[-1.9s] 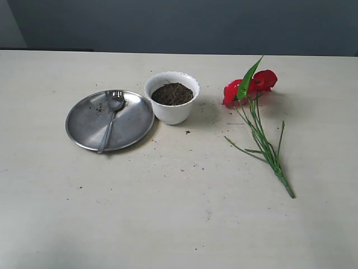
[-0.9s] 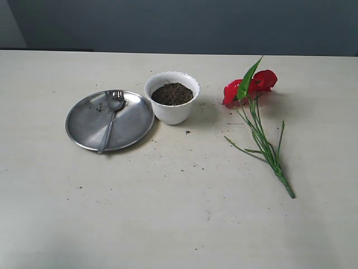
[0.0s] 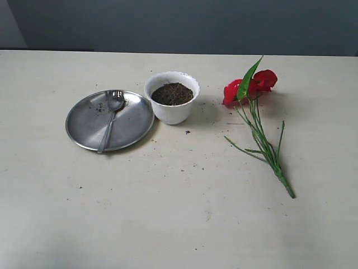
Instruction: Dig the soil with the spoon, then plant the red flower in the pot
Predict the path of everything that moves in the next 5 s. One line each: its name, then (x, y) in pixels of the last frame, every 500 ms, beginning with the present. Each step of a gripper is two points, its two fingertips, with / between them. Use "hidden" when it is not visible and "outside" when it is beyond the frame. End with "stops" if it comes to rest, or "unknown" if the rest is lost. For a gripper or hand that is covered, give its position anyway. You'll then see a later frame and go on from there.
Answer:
black robot gripper: outside (269, 69)/(270, 63) (255, 120)/(255, 115) (252, 114)/(253, 109) (249, 107)/(251, 103) (244, 123)/(263, 114) (241, 140)/(275, 128) (238, 146)/(272, 134) (240, 145)/(271, 134) (238, 146)/(269, 135) (236, 150)/(268, 137)

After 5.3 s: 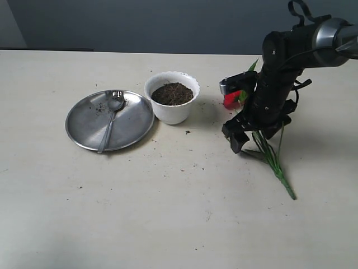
red flower with green stems: (258, 123) (258, 127) (258, 127) (258, 127) (257, 127) (255, 127) (254, 128) (252, 129) (251, 130) (249, 131) (248, 131)
black robot gripper: (235, 152)/(267, 138) (238, 157)/(268, 143) (238, 158)/(268, 143) (238, 158)/(266, 143) (238, 158)/(264, 144) (239, 158)/(263, 145) (240, 158)/(261, 146) (240, 157)/(260, 146) (243, 157)/(258, 148) (247, 156)/(256, 150) (248, 156)/(255, 151)

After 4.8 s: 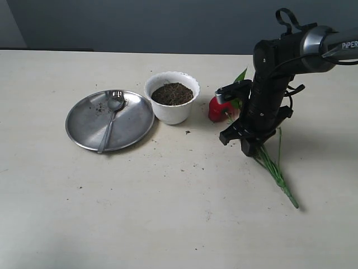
red flower with green stems: (248, 131) (247, 125) (245, 98) (254, 35) (302, 8) (304, 25) (295, 26) (276, 14) (258, 2) (229, 0) (236, 0)
black robot gripper: (248, 156)/(256, 151) (248, 151)/(254, 147) (244, 124)/(250, 120) (249, 61)/(257, 58) (291, 25)/(295, 21) (285, 45)/(289, 38) outside outside outside outside (225, 2)/(228, 0)

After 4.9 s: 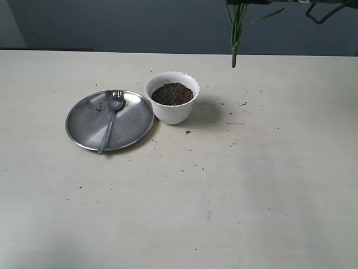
red flower with green stems: (237, 0) (231, 0) (228, 0) (229, 0) (231, 0) (225, 0) (211, 10) (203, 2) (194, 0) (188, 3) (180, 11)
black robot gripper: (227, 2)/(229, 0) (220, 1)/(223, 0) outside outside outside (210, 10)/(212, 4) (195, 16)/(197, 11) (192, 4)/(195, 2) (183, 2)/(186, 0) (175, 6)/(177, 3) (165, 18)/(167, 13)

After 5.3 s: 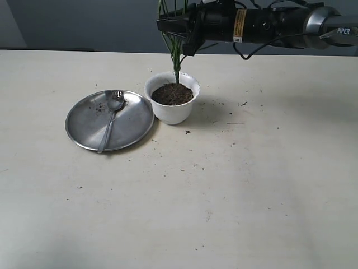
red flower with green stems: (173, 16) (169, 11) (168, 18) (166, 28) (175, 29) (167, 26) (167, 26) (168, 32) (175, 35) (176, 39) (172, 42)
black robot gripper: (157, 26)/(159, 21) (153, 21)/(155, 17) (152, 30)/(153, 25) (148, 39)/(149, 34) (158, 40)/(160, 35) (149, 36)/(151, 32) (150, 35)/(152, 31) (151, 43)/(153, 38) (159, 47)/(161, 42) (159, 51)/(161, 47) (156, 55)/(157, 50)

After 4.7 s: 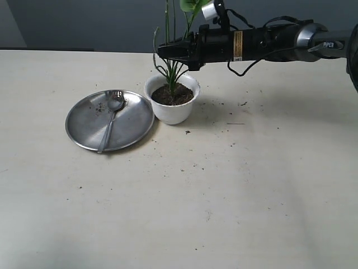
black robot gripper: (157, 53)/(159, 49) (155, 56)/(156, 51) (155, 57)/(157, 52) (156, 57)/(157, 52) (156, 57)/(157, 52) (156, 57)/(158, 53) (157, 58)/(158, 54) (157, 59)/(158, 54) (158, 61)/(160, 56) stops

